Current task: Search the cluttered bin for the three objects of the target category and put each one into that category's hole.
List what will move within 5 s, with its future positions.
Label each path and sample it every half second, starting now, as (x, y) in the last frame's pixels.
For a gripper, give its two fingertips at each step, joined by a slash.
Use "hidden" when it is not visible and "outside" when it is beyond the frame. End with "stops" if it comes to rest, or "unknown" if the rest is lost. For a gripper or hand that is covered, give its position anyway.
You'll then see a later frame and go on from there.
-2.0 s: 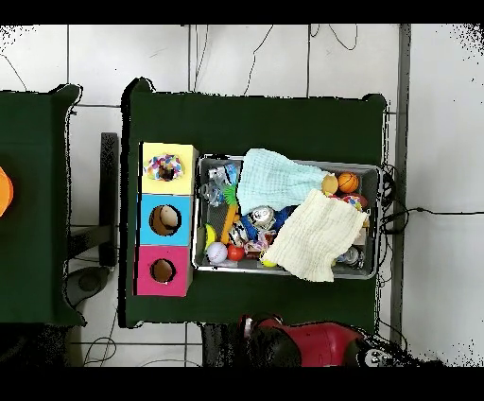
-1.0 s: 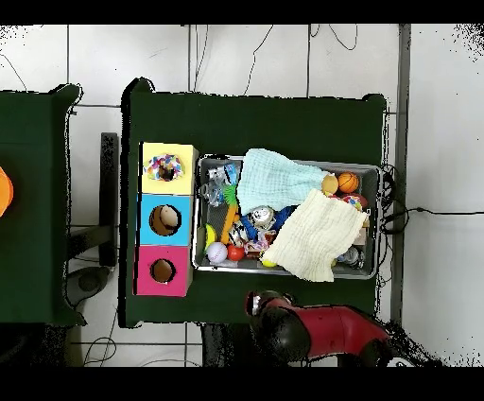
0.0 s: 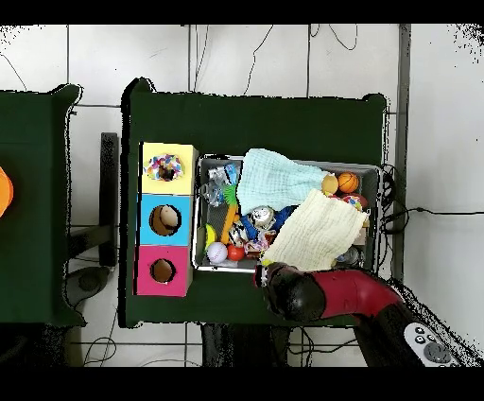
gripper: (263, 267)/(278, 267) (264, 259)/(278, 259) (260, 258)/(275, 257) (252, 262)/(265, 261) (249, 264)/(262, 263) (253, 264)/(266, 262) (263, 262)/(277, 261) (261, 261)/(275, 261) (253, 264)/(266, 263) stops

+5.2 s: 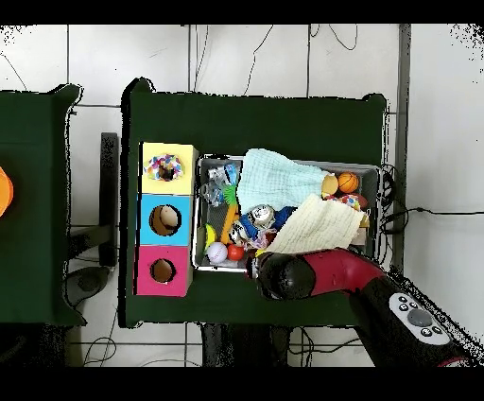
gripper: (253, 262)/(267, 261) (253, 262)/(267, 261) (254, 261)/(268, 260) (254, 257)/(268, 256) (256, 257)/(270, 256) (258, 257)/(272, 256) (259, 258)/(272, 257) (255, 259)/(269, 258) (257, 258)/(270, 257) (261, 258)/(274, 257) (261, 256)/(274, 255)

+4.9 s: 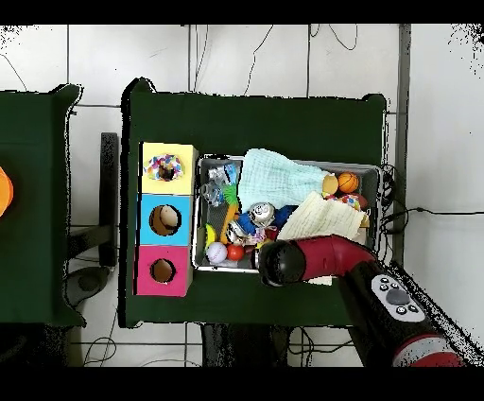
cream cloth: (316, 236) (316, 236) (316, 236) (316, 236) (318, 234) (321, 232) (323, 229) (324, 228) (324, 228) (323, 228) (316, 231)
gripper: (261, 256)/(275, 255) (264, 256)/(272, 255) (269, 256)/(269, 256) (269, 255)/(269, 255) (275, 246)/(275, 246) (284, 236)/(284, 236) (287, 232)/(287, 232) (293, 235)/(293, 235) (295, 241)/(295, 241) (294, 242)/(294, 242) (288, 241)/(303, 243)

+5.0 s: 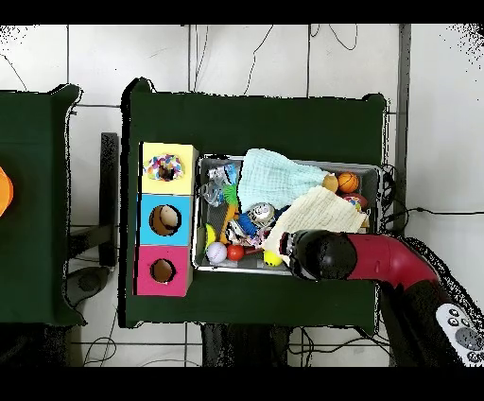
gripper: (288, 241)/(303, 243) (286, 239)/(300, 242) (266, 231)/(280, 232) (257, 233)/(272, 234) (263, 237)/(277, 238) (261, 242)/(275, 243) (252, 249)/(266, 249) (249, 254)/(263, 254) (250, 255)/(264, 255) (258, 249)/(272, 249) (259, 248)/(273, 249)

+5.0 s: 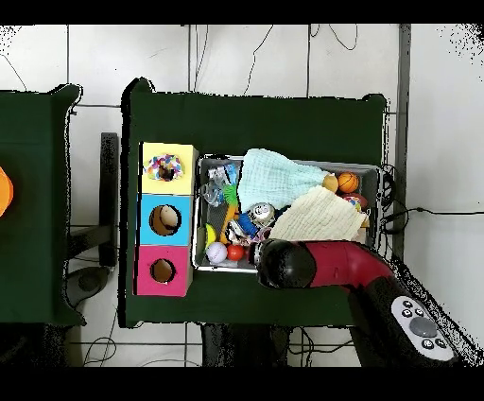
gripper: (259, 248)/(274, 249) (257, 244)/(272, 245) (254, 238)/(268, 239) (250, 239)/(264, 240) (249, 239)/(263, 240) (249, 238)/(263, 239) (248, 242)/(262, 243) (248, 243)/(261, 244) (248, 243)/(262, 244) (256, 244)/(257, 244) (257, 244)/(257, 244)

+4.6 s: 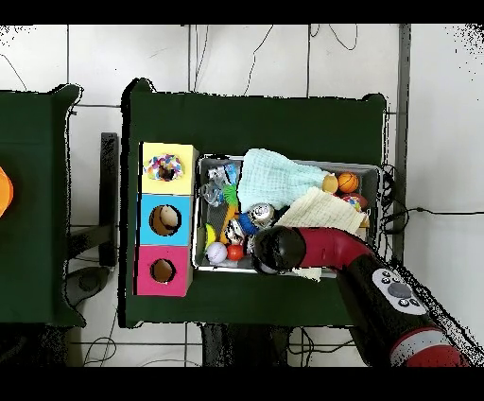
colorful patterned wrapper: hidden hidden (258, 240) (257, 241) (257, 240) (254, 233) (233, 235) (215, 237) (206, 232) (197, 225) (185, 215)
gripper: (257, 244)/(257, 244) (257, 244)/(257, 244) (269, 238)/(269, 238) (276, 236)/(276, 236) (270, 241)/(270, 241) (247, 250)/(247, 250) (224, 259)/(224, 259) (207, 262)/(207, 262) (200, 256)/(200, 256) (189, 245)/(189, 245) (182, 229)/(182, 229)

